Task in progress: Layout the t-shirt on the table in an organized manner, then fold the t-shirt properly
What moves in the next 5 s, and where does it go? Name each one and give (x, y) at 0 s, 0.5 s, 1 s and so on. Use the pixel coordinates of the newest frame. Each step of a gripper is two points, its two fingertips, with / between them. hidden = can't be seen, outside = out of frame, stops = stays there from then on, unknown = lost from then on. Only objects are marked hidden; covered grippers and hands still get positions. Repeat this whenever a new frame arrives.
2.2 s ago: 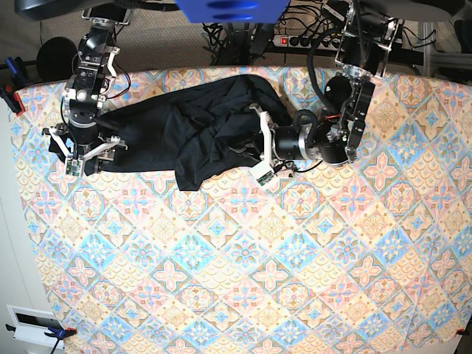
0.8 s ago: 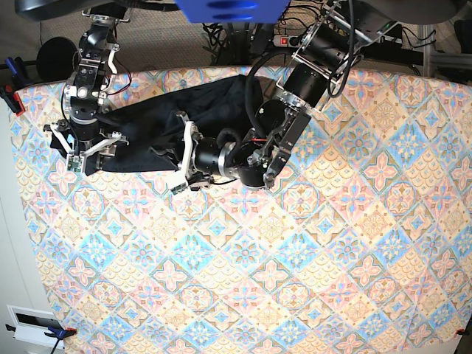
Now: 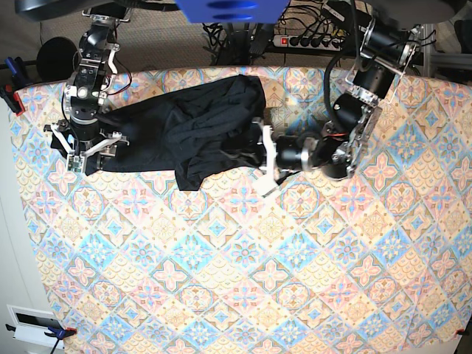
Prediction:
robot's left gripper: (211, 144)/(211, 143) (247, 138)/(247, 138) (247, 143)/(246, 143) (258, 152)/(258, 151) (256, 167)/(255, 167) (249, 170)/(248, 170) (256, 168)/(256, 168) (259, 168)/(258, 168) (249, 181)/(248, 181) (251, 166)/(250, 166) (255, 162)/(255, 162)
robot's right gripper: (98, 161)/(73, 156) (155, 140)/(131, 143) (182, 144)/(172, 147) (272, 141)/(263, 148) (263, 150)/(263, 151) (242, 138)/(242, 138) (242, 138)/(242, 138) (242, 143)/(242, 143) (227, 153)/(227, 153) (227, 152)/(227, 153) (214, 159)/(214, 159)

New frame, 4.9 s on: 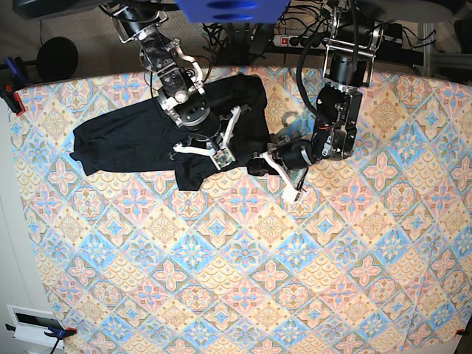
black t-shirt: (181, 133) (181, 133) (181, 133) (181, 133) (179, 135) (178, 136) (169, 140) (160, 145) (158, 145) (155, 146) (153, 147)
robot's left gripper: (255, 163)/(254, 163) (255, 161)/(255, 161) (258, 164)/(258, 164) (258, 164)/(257, 164) (258, 164)/(258, 164) (258, 164)/(258, 164) (258, 164)/(257, 164) (221, 189)/(220, 189) (195, 163)/(194, 163) (200, 155)/(200, 155) (212, 159)/(212, 159)
robot's right gripper: (225, 154)/(225, 154) (189, 164)/(189, 164) (217, 154)/(217, 154) (213, 144)/(213, 144) (228, 125)/(227, 125) (226, 135)/(226, 135) (194, 148)/(194, 148) (194, 149)/(194, 149) (194, 149)/(194, 149) (191, 154)/(191, 154) (190, 154)/(189, 154)

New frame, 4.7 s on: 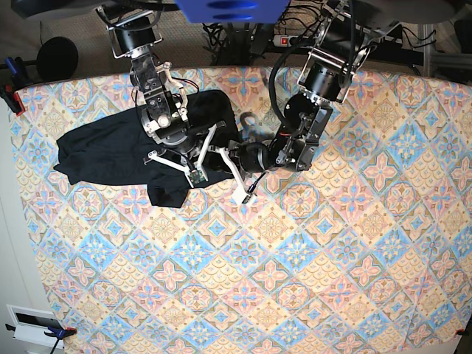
robot's left gripper: (206, 158)/(206, 158) (212, 158)/(212, 158) (219, 159)/(219, 159) (220, 157)/(219, 157) (222, 156)/(222, 156) stops
robot's right gripper: (190, 154)/(190, 154) (189, 155)/(189, 155) (189, 157)/(188, 157) (162, 164)/(162, 164) (128, 167)/(128, 167) (113, 181)/(113, 181) (169, 174)/(169, 174) (178, 147)/(177, 147) (161, 121)/(160, 121) (131, 111)/(131, 111) (91, 113)/(90, 113)

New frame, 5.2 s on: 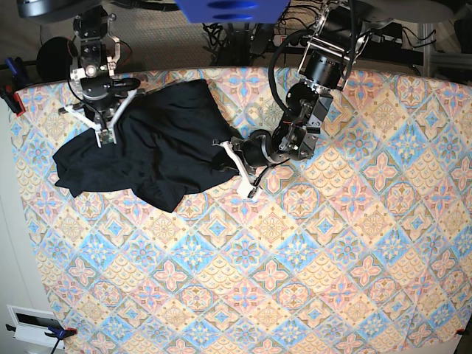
robot's right gripper: (105, 118)/(105, 118) (142, 150)/(142, 150) (167, 153)/(167, 153) (182, 166)/(181, 166) (167, 156)/(167, 156) (130, 164)/(130, 164) (66, 170)/(66, 170) (50, 165)/(47, 156) (59, 150)/(58, 141) (62, 151)/(60, 142) (69, 155)/(67, 143)

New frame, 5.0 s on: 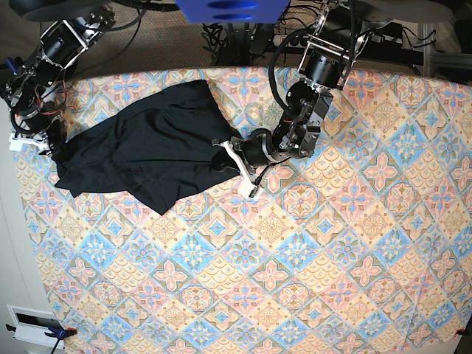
black t-shirt: (150, 147) (150, 147) (152, 147) (162, 148) (180, 145) (191, 133) (192, 133) (191, 133) (190, 133) (189, 135) (187, 136)
robot's right gripper: (69, 155)/(67, 143) (87, 162)/(83, 152) (88, 156)/(88, 156) (84, 174)/(84, 174) (179, 123)/(178, 123) (214, 83)/(213, 84) (220, 80)/(211, 89) (219, 95)/(210, 105) (219, 97)/(210, 107) (198, 111)/(185, 125) (202, 99)/(190, 113)

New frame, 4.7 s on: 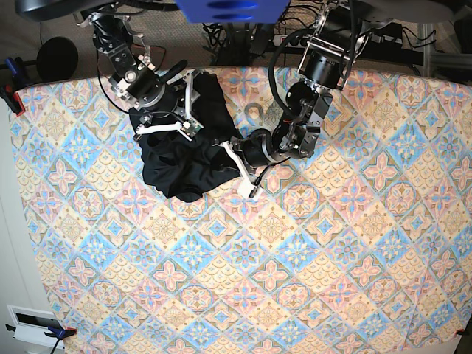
robot's right gripper: (191, 115)/(178, 128) (206, 95)/(195, 110) (226, 82)/(216, 98) (223, 97)/(212, 112) (174, 141)/(157, 152) (152, 153)/(149, 154) (165, 145)/(165, 145) (164, 142)/(164, 142) (164, 158)/(164, 158) (156, 149)/(156, 149) (157, 139)/(157, 139)

